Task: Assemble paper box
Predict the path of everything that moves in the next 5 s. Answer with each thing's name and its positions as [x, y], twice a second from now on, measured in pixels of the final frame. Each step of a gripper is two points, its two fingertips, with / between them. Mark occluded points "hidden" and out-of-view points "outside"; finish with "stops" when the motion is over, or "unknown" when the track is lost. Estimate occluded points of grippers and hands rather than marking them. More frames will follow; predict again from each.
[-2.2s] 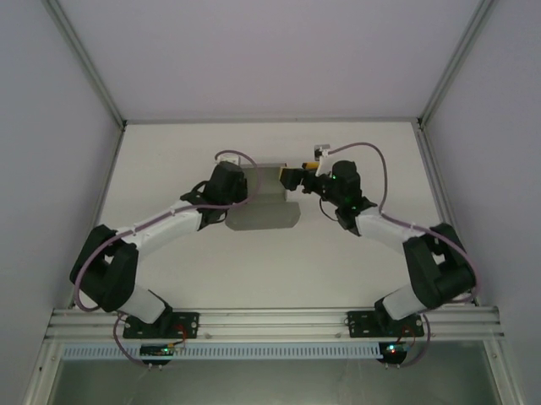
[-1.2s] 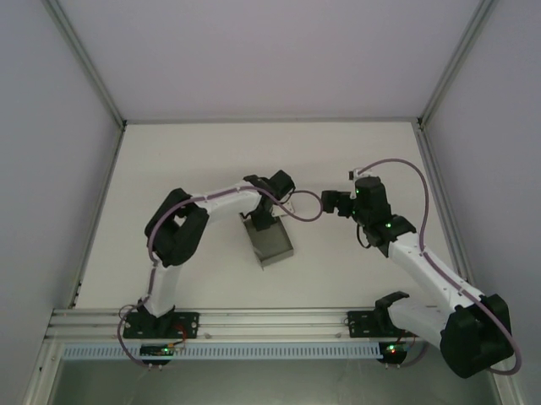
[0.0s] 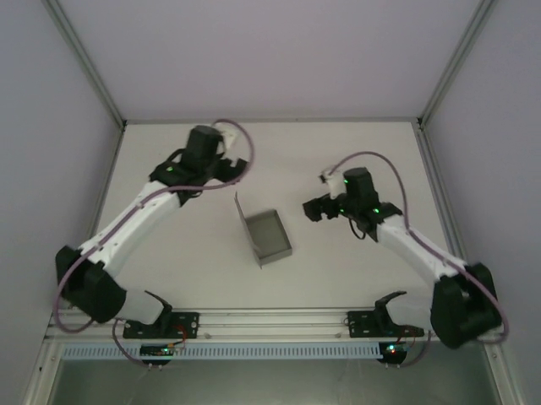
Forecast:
grey paper box: [266, 235] [262, 226] [258, 216] [260, 212] [267, 210] [270, 209] [270, 209] [270, 208] [270, 201] [270, 192] [268, 187]
robot's left gripper: [208, 146]/[239, 159] [166, 205]/[197, 203] [164, 204]/[196, 200] [167, 199]/[198, 195] [176, 194]/[206, 191] [206, 184]/[233, 193] [232, 180]/[251, 196] [242, 186]/[247, 192] [242, 186]/[243, 187] [245, 178]/[245, 178] [248, 167]/[248, 167]
robot's right gripper: [304, 202]/[329, 189] [257, 220]/[257, 198] [261, 211]/[263, 207] [291, 219]/[298, 217] [288, 228]/[297, 228] [279, 201]/[309, 192] [280, 191]/[295, 172] [289, 189]/[294, 181] [292, 183]/[292, 183] [290, 174]/[291, 174] [284, 170]/[284, 170]

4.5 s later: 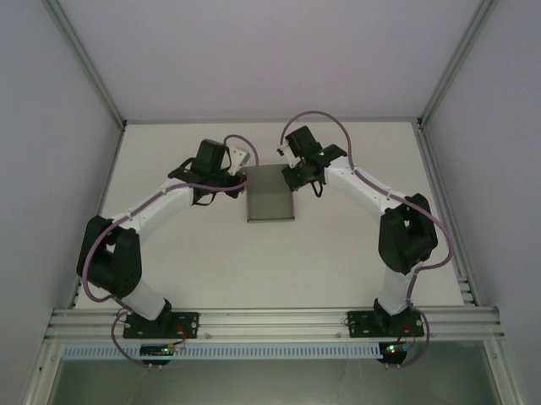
grey paper box: [270, 192] [268, 187] [267, 183] [267, 180] [271, 181] [273, 183] [272, 186] [265, 201] [259, 208] [258, 206] [258, 202]
robot's left gripper: [245, 179]/[245, 179] [248, 168]/[248, 168] [247, 169]/[247, 169] [246, 170]/[246, 170] [251, 169]/[252, 169] [256, 174]/[256, 174] [254, 184]/[258, 183] [238, 188]/[262, 186] [223, 192]/[246, 183] [237, 204]/[251, 197] [238, 201]/[247, 196]
robot's right gripper: [290, 174]/[291, 174] [284, 170]/[284, 170] [283, 165]/[284, 165] [282, 163]/[283, 163] [286, 164]/[286, 164] [289, 170]/[290, 170] [291, 176]/[291, 176] [284, 187]/[284, 187] [279, 198]/[282, 198] [276, 212]/[286, 209] [284, 222]/[307, 216]

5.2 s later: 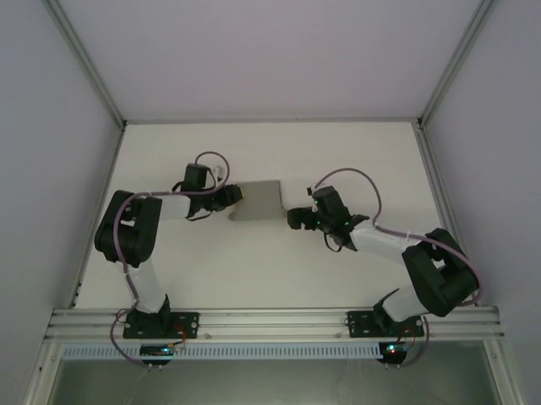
grey paper box: [257, 201] [255, 200] [254, 200] [260, 194] [271, 192] [284, 193] [297, 194] [302, 192] [300, 192] [293, 199] [284, 210]
robot's left gripper: [238, 198]/[244, 194] [236, 197]/[239, 194] [235, 197]/[237, 194] [235, 196]/[241, 189] [249, 169]/[271, 186] [271, 186]/[284, 215] [275, 182]/[286, 210] [277, 186]/[285, 204] [277, 189]/[282, 200] [269, 197]/[272, 209] [263, 204]/[265, 215]
robot's right gripper: [289, 213]/[314, 209] [275, 188]/[297, 191] [262, 189]/[274, 197] [261, 188]/[268, 193] [303, 166]/[309, 171] [318, 170]/[323, 179] [312, 183]/[317, 194] [307, 181]/[313, 193] [305, 178]/[313, 196] [322, 161]/[335, 180] [317, 173]/[341, 165]

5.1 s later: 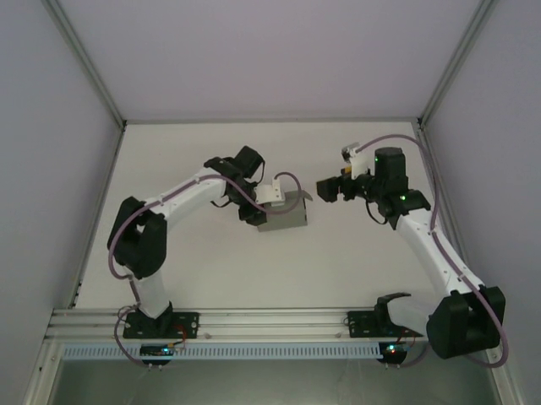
robot's left gripper: [264, 208]/[266, 219] [265, 212]/[266, 222] [265, 212]/[266, 223] [265, 212]/[267, 222] [267, 210]/[269, 221] [268, 209]/[270, 220] [267, 209]/[270, 219] [267, 203]/[271, 221] [251, 185]/[266, 211] [241, 196]/[252, 204] [245, 203]/[248, 205]
robot's right gripper: [316, 181]/[339, 169] [303, 212]/[317, 189] [303, 201]/[308, 192] [303, 198]/[304, 197] [303, 196]/[303, 196] [304, 196]/[304, 196] [303, 196]/[303, 196] [299, 198]/[299, 198] [297, 200]/[297, 200] stops

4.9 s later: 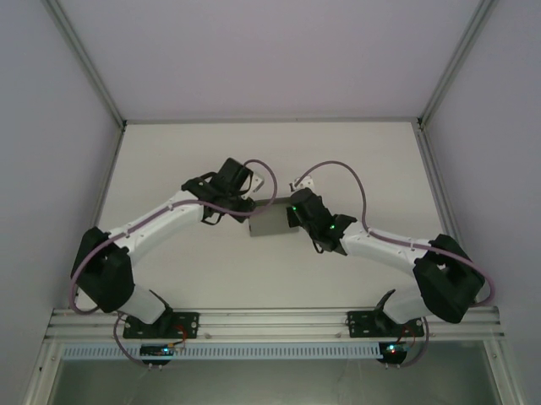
robot's left gripper: [244, 201]/[250, 205] [246, 204]/[246, 204] [244, 205]/[245, 205] [247, 204]/[247, 204] [249, 197]/[249, 197] [250, 196]/[250, 196] [251, 195]/[252, 195] [253, 199]/[254, 199] [255, 202]/[255, 202] [255, 212]/[256, 212] [257, 210]/[258, 210]
robot's right gripper: [294, 201]/[294, 201] [293, 203]/[293, 203] [291, 209]/[291, 209] [293, 206]/[293, 206] [294, 194]/[294, 194] [294, 194]/[294, 194] [295, 194]/[295, 194] [297, 196]/[297, 196] [296, 200]/[300, 198] [294, 206]/[301, 203] [296, 206]/[319, 198]

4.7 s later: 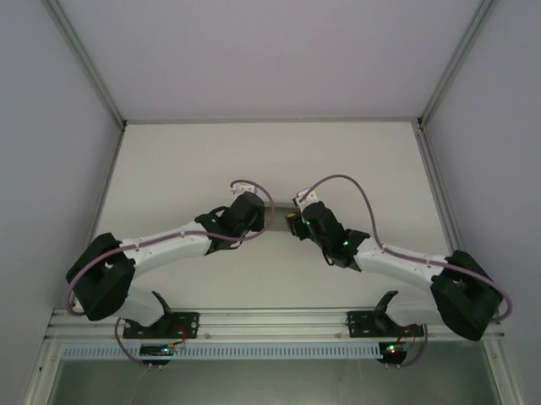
grey paper box: [277, 218] [279, 219] [281, 220] [281, 220] [281, 220] [281, 218] [280, 217] [278, 217] [278, 214] [279, 208] [279, 203]
robot's left gripper: [257, 211]/[257, 211] [257, 210]/[257, 210] [254, 213]/[259, 214] [239, 214]/[267, 217] [250, 219]/[264, 215] [261, 216]/[261, 216] [253, 212]/[264, 209] [228, 180]/[255, 178] [194, 183]/[223, 179] [187, 192]/[216, 188] [182, 197]/[212, 192]
robot's right gripper: [289, 213]/[304, 206] [296, 196]/[319, 190] [298, 203]/[314, 202] [296, 201]/[312, 201] [296, 203]/[310, 203] [302, 206]/[304, 206] [299, 202]/[305, 201] [289, 188]/[314, 175] [279, 213]/[281, 183] [274, 225]/[271, 205] [277, 203]/[276, 189]

